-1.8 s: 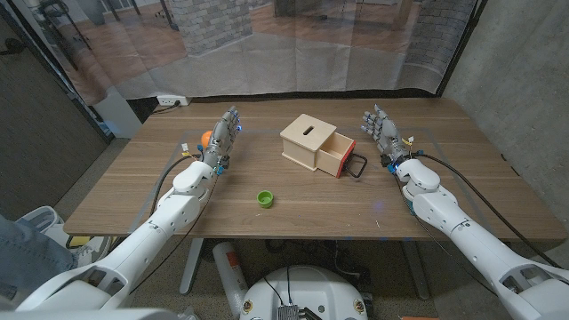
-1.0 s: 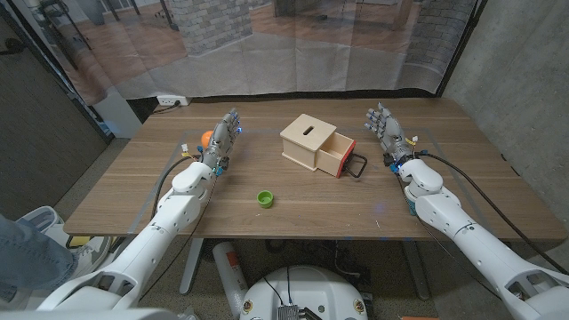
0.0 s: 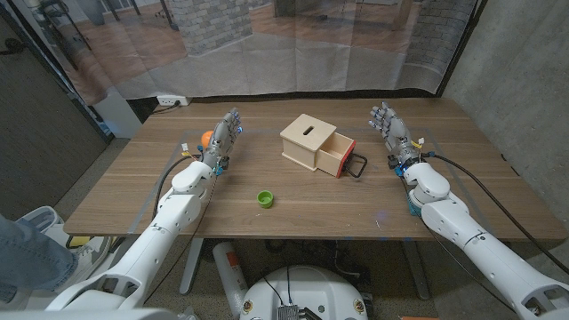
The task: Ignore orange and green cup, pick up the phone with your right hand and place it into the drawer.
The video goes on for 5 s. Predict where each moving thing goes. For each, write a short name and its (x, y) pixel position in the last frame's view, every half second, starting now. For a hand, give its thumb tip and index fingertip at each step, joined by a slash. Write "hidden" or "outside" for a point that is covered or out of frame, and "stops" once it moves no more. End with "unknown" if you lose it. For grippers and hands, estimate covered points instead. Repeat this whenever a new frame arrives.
left robot hand: (231, 115)/(235, 108) (233, 115)/(236, 108) (234, 114)/(237, 108) (235, 113)/(238, 107) (236, 112)/(240, 106) (236, 112)/(241, 106) (237, 112)/(242, 106) (239, 112)/(243, 106) stops
right robot hand: (381, 114)/(384, 102) (385, 115)/(388, 104) (389, 115)/(392, 103) (393, 115)/(396, 104) (395, 115)/(398, 104) (396, 116)/(398, 106) (397, 118)/(400, 108) (399, 120)/(400, 110) (400, 122)/(399, 112) (403, 123)/(401, 114) (406, 124)/(403, 115)

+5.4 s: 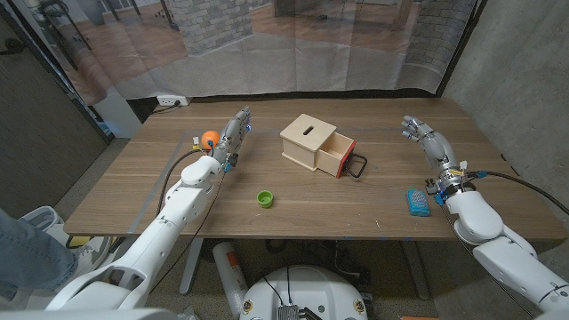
right robot hand: (409, 125)/(405, 116) (413, 129)/(409, 120) (416, 133)/(412, 124) (418, 136)/(415, 129) (419, 139)/(415, 132) (419, 143)/(415, 136) (418, 148)/(416, 140) (417, 152)/(418, 143) (416, 156)/(419, 146) (414, 161)/(418, 150) (411, 166)/(415, 155)

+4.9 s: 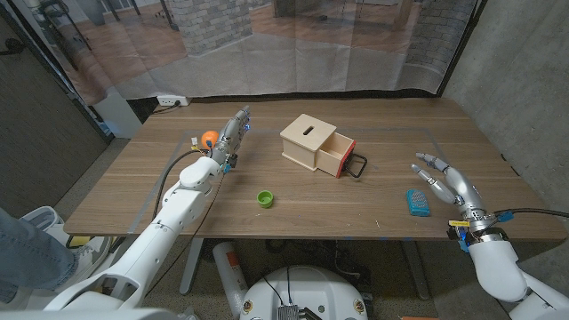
right robot hand: (412, 165)/(416, 154) (406, 170)/(413, 157) (402, 174)/(409, 161) (398, 178)/(406, 164) (397, 180)/(405, 166) (397, 184)/(406, 169) (397, 188)/(406, 171) (398, 190)/(408, 173) (400, 194)/(412, 176) (402, 197)/(412, 179) (404, 201)/(412, 182)

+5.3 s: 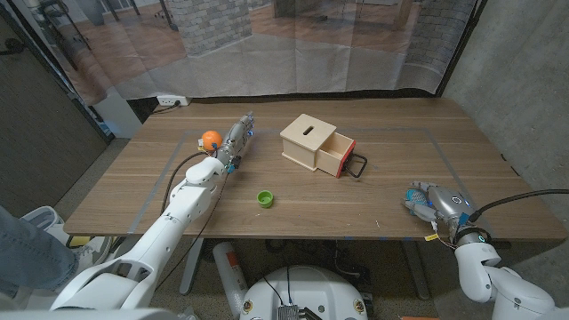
blue toy phone: (417, 201) (417, 200) (416, 199) (414, 196) (416, 191) (418, 186) (419, 179) (418, 172) (412, 166) (406, 161) (401, 156)
right robot hand: (405, 203)/(412, 184) (406, 200)/(410, 184) (406, 198)/(408, 184) (405, 196)/(405, 181) (407, 191)/(407, 176) (409, 186)/(408, 171) (409, 180)/(408, 165) (409, 175)/(407, 159) (403, 169)/(401, 154) (398, 164)/(395, 148) (392, 159)/(389, 143)

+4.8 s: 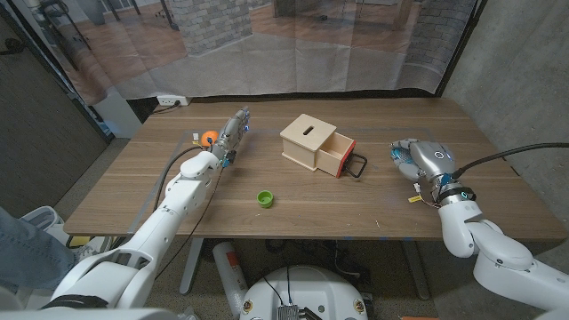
blue toy phone: (403, 157) (397, 153) (390, 148) (381, 144) (371, 140) (361, 136) (354, 133) (348, 132) (341, 131) (338, 133) (338, 137)
right robot hand: (395, 161)/(391, 145) (389, 157)/(385, 141) (383, 153)/(378, 137) (375, 149)/(369, 133) (365, 145)/(358, 129) (357, 141)/(349, 126) (349, 139)/(341, 124) (342, 137)/(335, 123) (335, 136)/(328, 123) (333, 137)/(325, 125) (333, 141)/(324, 130)

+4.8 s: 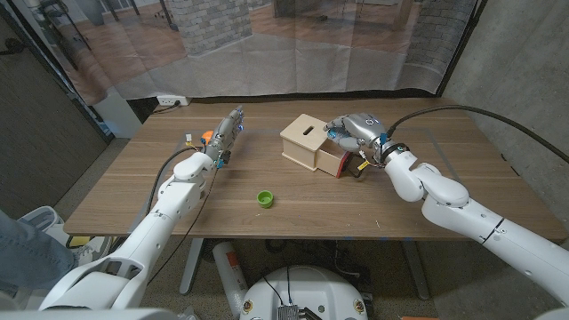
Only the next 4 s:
blue toy phone: (339, 135) (338, 139) (338, 142) (337, 143) (335, 149) (333, 154) stops
right robot hand: (333, 140)/(325, 128) (332, 142)/(324, 132) (331, 145)/(324, 135) (330, 145)/(323, 136) (326, 144)/(322, 135) (324, 143)/(321, 133) (324, 140)/(321, 130) (323, 135)/(321, 124) (322, 128)/(320, 117)

